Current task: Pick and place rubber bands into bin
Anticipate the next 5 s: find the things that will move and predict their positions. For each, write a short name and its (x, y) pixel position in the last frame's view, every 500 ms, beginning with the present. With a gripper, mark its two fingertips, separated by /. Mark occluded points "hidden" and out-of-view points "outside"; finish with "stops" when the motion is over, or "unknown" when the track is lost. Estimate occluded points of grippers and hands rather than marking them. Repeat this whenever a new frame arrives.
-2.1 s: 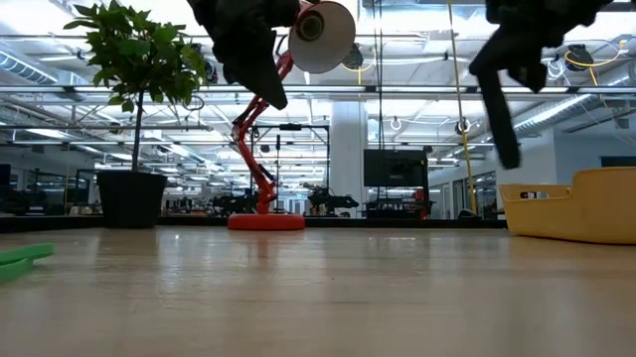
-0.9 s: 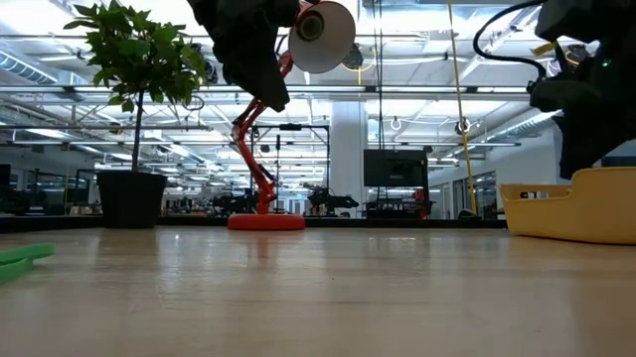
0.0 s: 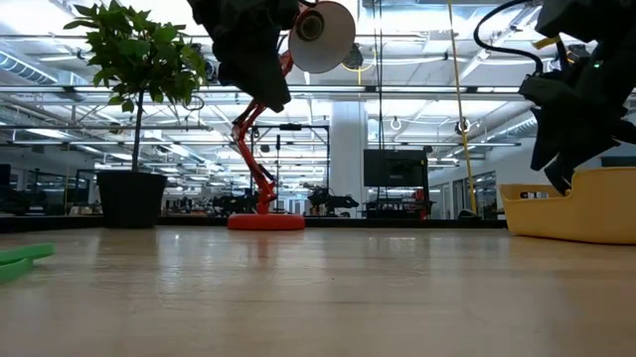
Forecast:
green rubber band: (16, 256) (16, 256) (16, 256) (16, 256) (15, 255) (10, 255) (4, 255) hidden hidden hidden (236, 79)
green rubber band: (8, 271) (8, 271) (8, 271) (8, 271) (8, 271) (6, 271) (5, 271) (9, 273) (12, 275) (86, 212) (207, 105)
robot's left gripper: (283, 110)/(289, 102) (278, 110)/(283, 99) (194, 111)/(173, 97) (114, 185)/(64, 175) (61, 270)/outside (4, 278)/outside (14, 279)/outside (5, 280)/(3, 280) outside (7, 288)/(5, 288) (201, 118)/(200, 117)
robot's right gripper: (533, 168)/(550, 175) (525, 163)/(543, 169) (502, 148)/(517, 158) (491, 139)/(505, 150) (488, 136)/(502, 147) (489, 137)/(501, 147) (489, 137)/(501, 147) (489, 137)/(501, 147) (489, 137)/(501, 147) (487, 135)/(499, 146) (455, 81)/(458, 99)

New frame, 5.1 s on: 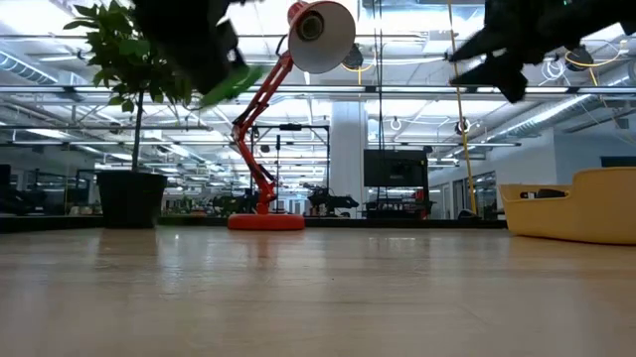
green rubber band: (236, 79) (350, 25) (361, 28) (365, 34) (363, 33) (362, 31) (396, 68) (464, 126) (537, 172) hidden hidden
green rubber band: (224, 90) (239, 239) (240, 249) stops
robot's left gripper: (230, 97)/(230, 97) (350, 26)/(350, 26) (357, 26)/(357, 26) (355, 32)/(355, 31) (355, 35)/(355, 35) (355, 35)/(355, 34) (346, 51)/(352, 41) (329, 78)/(335, 58) (330, 78)/(336, 57) (329, 79)/(335, 59) (325, 83)/(331, 63)
robot's right gripper: (450, 66)/(452, 86) (428, 32)/(425, 56) (393, 19)/(386, 48) (378, 4)/(370, 37) (374, 16)/(373, 20) (373, 16)/(373, 16) (388, 13)/(388, 13) (466, 102)/(466, 102) (537, 156)/(537, 156) (579, 170)/(579, 170) (580, 172)/(584, 172)

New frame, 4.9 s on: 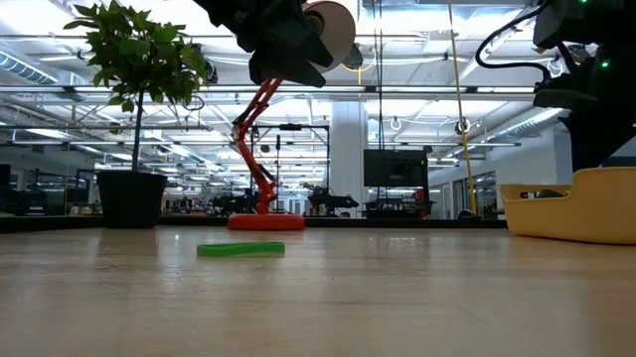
green rubber band: (240, 249) (240, 249) (240, 249) (240, 249) (240, 249) (241, 249) (243, 249) (252, 232) (310, 153) (373, 92) (385, 77)
robot's left gripper: (325, 83)/(331, 63) (306, 101)/(310, 82) (258, 129)/(257, 116) (233, 229)/(231, 229) (225, 254)/(223, 258) (219, 259)/(217, 261) (231, 258)/(231, 258) (235, 237)/(235, 237) (310, 137)/(310, 137) (376, 68)/(376, 68) (378, 64)/(379, 64)
robot's right gripper: (580, 172)/(583, 172) (568, 171)/(582, 172) (544, 164)/(560, 168) (522, 155)/(536, 161) (522, 154)/(535, 161) (522, 154)/(535, 161) (523, 155)/(535, 161) (483, 124)/(491, 136) (442, 37)/(440, 60) (428, 32)/(420, 57) (402, 43)/(396, 70)

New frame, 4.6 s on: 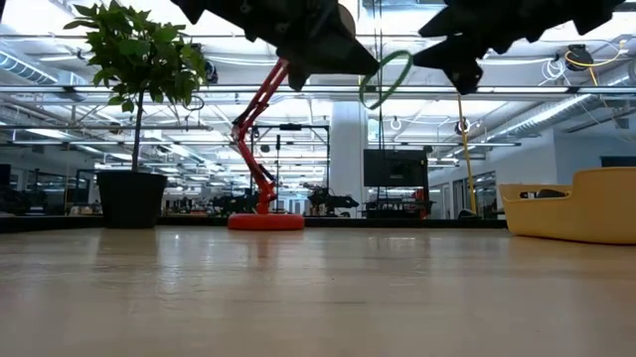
green rubber band: (386, 79) (385, 76) (385, 73) (421, 93) (466, 118) (564, 120) hidden hidden hidden hidden hidden
robot's left gripper: (377, 66)/(377, 66) (378, 66)/(378, 66) (376, 71)/(376, 71) (373, 76)/(378, 69) (306, 154)/(319, 143) (298, 161)/(313, 150) (308, 154)/(320, 140) (287, 110)/(296, 90) (224, 95)/(225, 72) (198, 94)/(194, 70) (186, 111)/(181, 88)
robot's right gripper: (421, 34)/(414, 59) (397, 34)/(390, 62) (390, 39)/(386, 51) (389, 46)/(389, 47) (445, 97)/(445, 97) (538, 112)/(538, 112) (584, 169)/(584, 169) (580, 188)/(580, 188) stops

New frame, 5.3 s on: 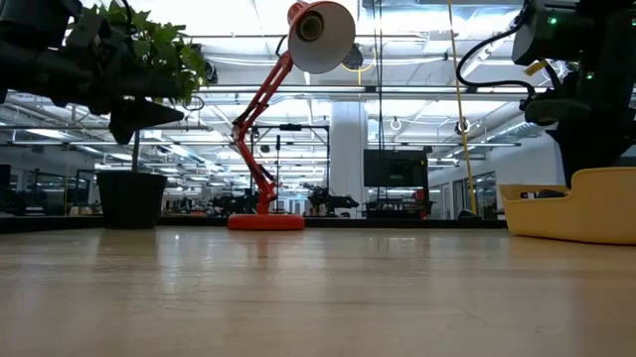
robot's left gripper: (185, 114)/(181, 91) (183, 120)/(180, 98) (181, 119)/(176, 96) (169, 99)/(164, 75) (161, 100)/(156, 78) (166, 98)/(161, 76) (167, 100)/(162, 83) stops
robot's right gripper: (574, 186)/(583, 187) (564, 170)/(580, 175) (552, 150)/(566, 158) (532, 106)/(538, 117) (535, 66)/(536, 81) (508, 39)/(506, 54) (490, 61)/(486, 75) (484, 64)/(480, 78) (481, 102)/(478, 113) stops

